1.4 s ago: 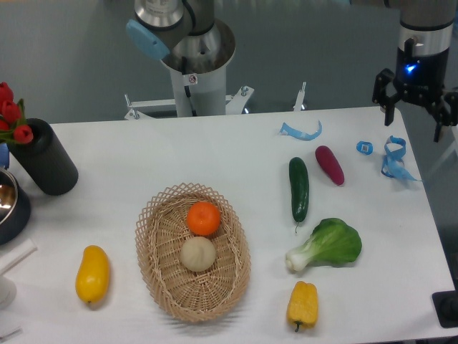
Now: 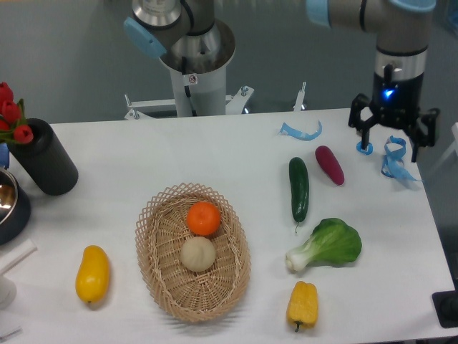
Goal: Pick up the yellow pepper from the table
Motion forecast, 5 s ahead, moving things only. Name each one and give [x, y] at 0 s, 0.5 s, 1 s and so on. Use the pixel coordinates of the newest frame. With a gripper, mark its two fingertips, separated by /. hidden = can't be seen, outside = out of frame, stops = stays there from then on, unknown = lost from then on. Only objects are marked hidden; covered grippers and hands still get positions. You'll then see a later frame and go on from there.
yellow bell pepper: [303, 305] [303, 305] [303, 305] [303, 305] [303, 305] [303, 305] [303, 305] [303, 305] [301, 306] [304, 308] [320, 304]
gripper: [410, 161]/[364, 148] [386, 201]/[339, 192] [370, 250]/[323, 243] [357, 288]/[312, 281] [342, 301]/[299, 291] [332, 312]/[289, 302] [325, 311]/[284, 297] [318, 312]/[278, 298] [317, 313]/[280, 301] [308, 311]/[293, 306] [324, 317]/[308, 310]

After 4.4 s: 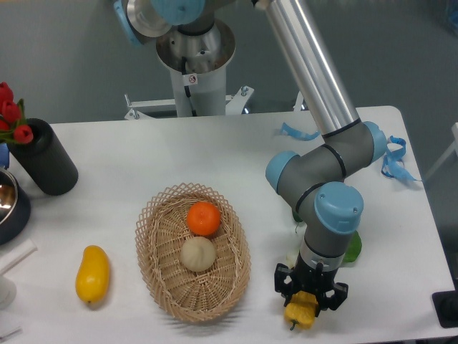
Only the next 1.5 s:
yellow bell pepper: [302, 307] [312, 312] [347, 277] [361, 249]
gripper: [309, 311]/[293, 306] [317, 316]/[301, 310] [360, 291]/[342, 284] [375, 240]/[358, 234]

